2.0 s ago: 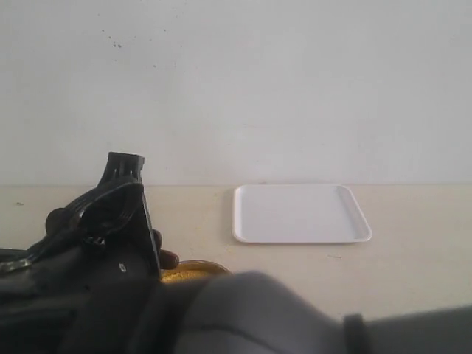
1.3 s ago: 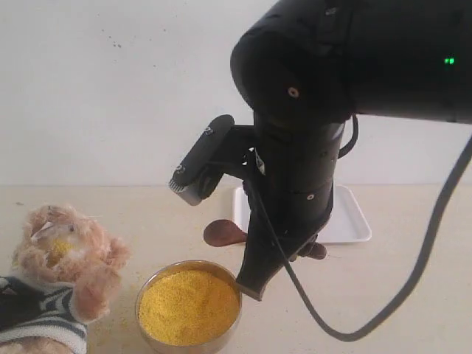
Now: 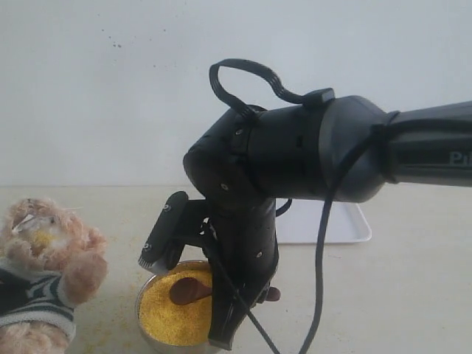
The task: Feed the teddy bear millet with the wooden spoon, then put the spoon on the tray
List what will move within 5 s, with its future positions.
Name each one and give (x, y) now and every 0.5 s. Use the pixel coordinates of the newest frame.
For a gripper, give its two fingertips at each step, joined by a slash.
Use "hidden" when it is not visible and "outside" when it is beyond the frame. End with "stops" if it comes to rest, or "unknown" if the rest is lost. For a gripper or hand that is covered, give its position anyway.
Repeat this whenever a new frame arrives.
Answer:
dark wooden spoon: (221, 293) (206, 308) (206, 302) (211, 306) (210, 310) (207, 311) (206, 308) (214, 295) (215, 304) (212, 310) (231, 303)
robot's right gripper: (246, 303)/(250, 289) (233, 320)/(237, 305) (228, 316)/(233, 301) (255, 310)/(260, 296) (223, 324)/(230, 312) (241, 319)/(247, 306) (229, 322)/(235, 309) (238, 306)/(244, 293) (242, 321)/(247, 307) (236, 329)/(242, 315) (268, 324)/(274, 309)

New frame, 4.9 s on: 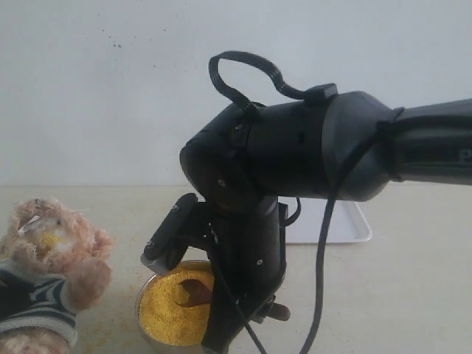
dark wooden spoon: (227, 302) (245, 308) (236, 313) (227, 321) (240, 305) (225, 288) (207, 283) (190, 278) (169, 273) (136, 268) (105, 265)
teddy bear in striped sweater: (43, 291) (44, 295) (44, 296) (46, 299) (58, 305) (56, 303) (57, 314) (58, 325) (59, 333) stops
robot's left gripper: (18, 310)/(31, 296) (19, 314)/(32, 301) (19, 314)/(32, 301) (19, 317)/(33, 304) (33, 325)/(46, 314) (32, 323)/(45, 311) (32, 328)/(45, 317) outside/(46, 347) outside/(46, 346) stops
robot's right gripper: (255, 319)/(261, 305) (269, 326)/(276, 312) (259, 334)/(268, 319) (251, 342)/(260, 327) (266, 326)/(275, 311) (248, 311)/(258, 298) (261, 341)/(272, 327) (254, 353)/(265, 337) (193, 284)/(205, 269) (159, 289)/(169, 274) (139, 291)/(149, 275)

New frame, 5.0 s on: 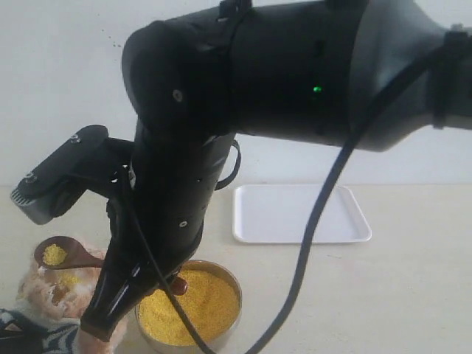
dark wooden spoon: (105, 265) (107, 264) (118, 258) hidden (119, 265) (113, 271) (97, 277) (106, 271) (118, 274) (124, 282) (125, 238)
robot's right gripper: (139, 291)/(149, 275) (146, 281)/(152, 263) (158, 270)/(163, 253) (159, 287)/(163, 269) (154, 288)/(160, 270) (153, 301)/(159, 283) (127, 303)/(133, 284) (143, 296)/(148, 277) (153, 297)/(158, 278) (159, 306)/(164, 287) (165, 260)/(170, 240)

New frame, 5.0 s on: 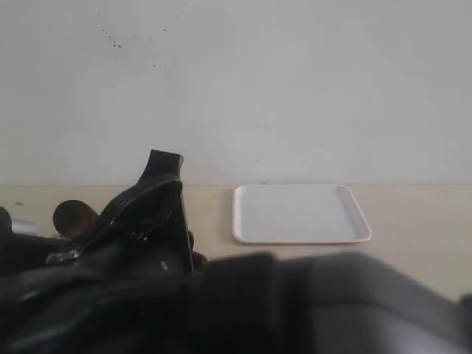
dark wooden spoon: (125, 238) (221, 206) (291, 206) (361, 206) (431, 206) (388, 184) (339, 197) (312, 199) (304, 209) (302, 204) (302, 210)
teddy bear in striped sweater: hidden (57, 321) (56, 317) (55, 313) (55, 310) (54, 307) (55, 309) (57, 311) stops
robot's left gripper: outside/(48, 341) (34, 344)/(46, 330) (34, 344)/(46, 330) (36, 342)/(48, 328) (35, 335)/(47, 319) (35, 331)/(46, 315) (36, 334)/(47, 320) stops
robot's right gripper: (165, 260)/(170, 240) (251, 228)/(260, 213) (363, 131)/(377, 119) (463, 130)/outside outside (414, 205)/(426, 197) (358, 269)/(369, 263) (316, 204)/(325, 201) (311, 227)/(319, 224) (308, 222)/(316, 220) (306, 224)/(319, 219)

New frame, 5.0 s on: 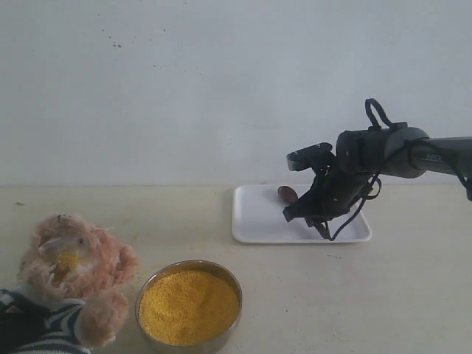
robot's right gripper: (306, 224)/(319, 219) (310, 220)/(336, 214) (348, 219)/(368, 213) (365, 212)/(366, 212) (412, 201)/(413, 201) outside outside outside outside outside outside

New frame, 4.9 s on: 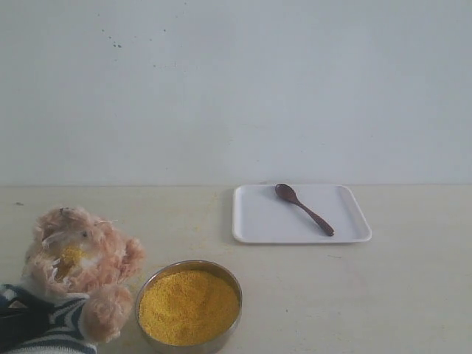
teddy bear in striped sweater: (61, 307) (61, 306) (61, 306) (61, 306) (61, 302) (59, 291) (54, 267) (64, 289) (66, 296) (64, 296) (61, 296)
robot's left gripper: (41, 329)/(52, 319) (41, 329)/(52, 318) (41, 329)/(52, 318) (41, 329)/(52, 318) (40, 324)/(51, 314) (39, 323)/(52, 315) (29, 254)/(43, 248) (58, 314)/(79, 289) (51, 309)/(77, 270) outside/(38, 251) outside

